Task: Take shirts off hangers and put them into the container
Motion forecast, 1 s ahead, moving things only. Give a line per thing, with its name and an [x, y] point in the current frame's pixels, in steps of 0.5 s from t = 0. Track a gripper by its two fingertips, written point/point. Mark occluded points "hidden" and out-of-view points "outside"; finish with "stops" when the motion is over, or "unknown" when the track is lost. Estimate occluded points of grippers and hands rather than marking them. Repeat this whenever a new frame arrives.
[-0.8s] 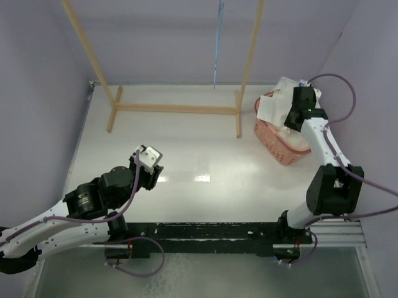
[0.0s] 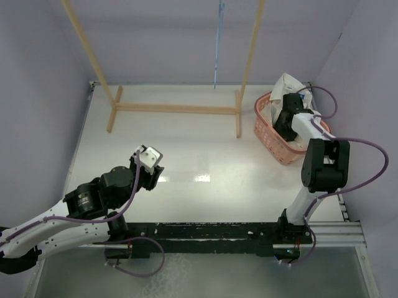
robot's left gripper: [155, 160]/[164, 166] [154, 159]/[164, 166] [148, 145]/[164, 149]
robot's right gripper: [278, 135]/[287, 139] [291, 111]/[307, 120] [266, 127]/[279, 128]

